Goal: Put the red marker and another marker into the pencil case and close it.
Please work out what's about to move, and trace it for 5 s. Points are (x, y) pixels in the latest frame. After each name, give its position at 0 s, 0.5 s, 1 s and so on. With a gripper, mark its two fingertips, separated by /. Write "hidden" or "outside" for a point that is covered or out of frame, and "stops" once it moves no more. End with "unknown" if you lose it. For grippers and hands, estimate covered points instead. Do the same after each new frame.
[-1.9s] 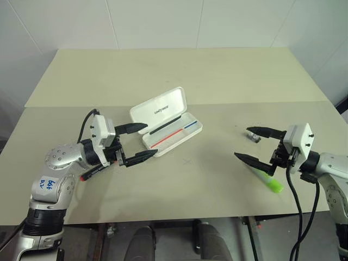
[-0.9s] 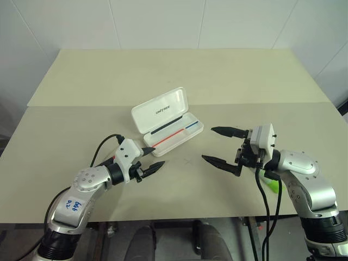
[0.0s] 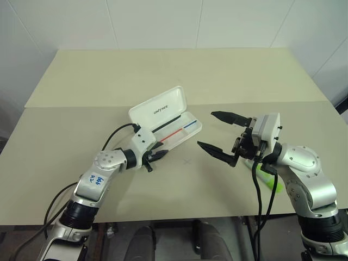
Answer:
white pencil case: (165, 121) (171, 125) (183, 140) (189, 145) (187, 146) (186, 146) (184, 146) (186, 146) (187, 147) stops
black marker with red cap: (101, 167) hidden hidden hidden hidden hidden (98, 170) (109, 169) (122, 168) (136, 167) (162, 159)
left gripper: (164, 144)/(169, 151) (166, 154)/(168, 157) (169, 169)/(171, 172) (174, 170)/(175, 175) (169, 163)/(171, 176) (130, 160)/(139, 175) (91, 158)/(107, 175) (106, 160)/(117, 174) (122, 162)/(128, 172) (138, 164)/(139, 171) (161, 156)/(162, 164)
right gripper: (210, 113)/(197, 141) (211, 113)/(198, 142) (239, 141)/(229, 169) (236, 136)/(226, 165) (225, 134)/(216, 163) (219, 131)/(211, 160) (213, 128)/(205, 156) (214, 131)/(207, 160) (216, 136)/(210, 167) (217, 141)/(213, 173) (223, 142)/(216, 172)

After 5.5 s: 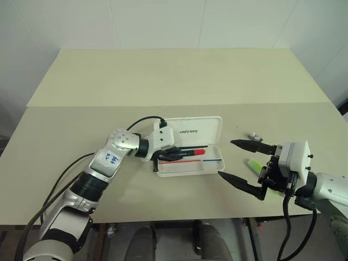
white pencil case: (189, 147) (190, 147) (190, 147) (188, 147) (186, 148) (185, 148) stops
green highlighter: (264, 175) (264, 175) (264, 175) (264, 175) (263, 173) (223, 166) (182, 168) (175, 168) stops
left gripper: (182, 151)/(183, 158) (185, 146)/(188, 164) (173, 146)/(175, 173) (162, 156)/(162, 186) (155, 155)/(154, 186) (146, 157)/(144, 187) (142, 160)/(141, 191) (143, 160)/(143, 191) (144, 159)/(144, 190) (149, 159)/(148, 190) (157, 157)/(156, 188)
right gripper: (230, 141)/(217, 171) (229, 140)/(216, 169) (262, 153)/(245, 170) (269, 166)/(253, 179) (267, 169)/(257, 177) (223, 161)/(220, 173) (186, 162)/(186, 174) (176, 163)/(177, 174) (172, 160)/(176, 178) (179, 149)/(183, 177) (208, 142)/(206, 166)

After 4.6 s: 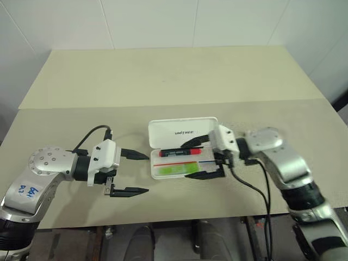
small patterned eraser: (251, 135) (248, 135) (245, 133) (242, 135) (222, 149) (205, 163) (202, 163) (202, 164) (202, 164) (202, 164) hidden
left gripper: (150, 159)/(149, 190) (158, 156)/(158, 187) (164, 153)/(164, 185) (166, 152)/(166, 184) (165, 154)/(165, 185) stops
right gripper: (181, 147)/(184, 176) (213, 140)/(210, 163) (238, 130)/(227, 144) (240, 132)/(233, 139) (221, 145)/(216, 152) (204, 160)/(201, 168) (199, 156)/(198, 168) (196, 145)/(197, 166) (190, 153)/(191, 167) (183, 162)/(183, 164) (188, 164)/(189, 166)

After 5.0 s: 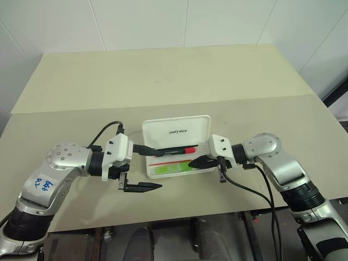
white pencil case: (179, 147) (179, 147) (179, 147) (179, 147) (179, 147) (179, 147) (180, 154) (183, 162) stops
left gripper: (163, 154)/(163, 185) (163, 154)/(163, 185) (160, 156)/(160, 187) (152, 150)/(153, 179) (120, 153)/(120, 156) (134, 133)/(135, 135) (153, 135)/(154, 138) (165, 159)/(165, 162) (170, 161)/(170, 163) (173, 160)/(173, 163) (169, 157)/(170, 163)
right gripper: (188, 164)/(189, 166) (194, 164)/(195, 166) (211, 147)/(210, 166) (231, 145)/(228, 173) (226, 142)/(224, 171) (223, 138)/(220, 166) (223, 138)/(219, 166) (222, 137)/(217, 165) (224, 136)/(220, 166) (223, 143)/(221, 175) (222, 146)/(222, 178)

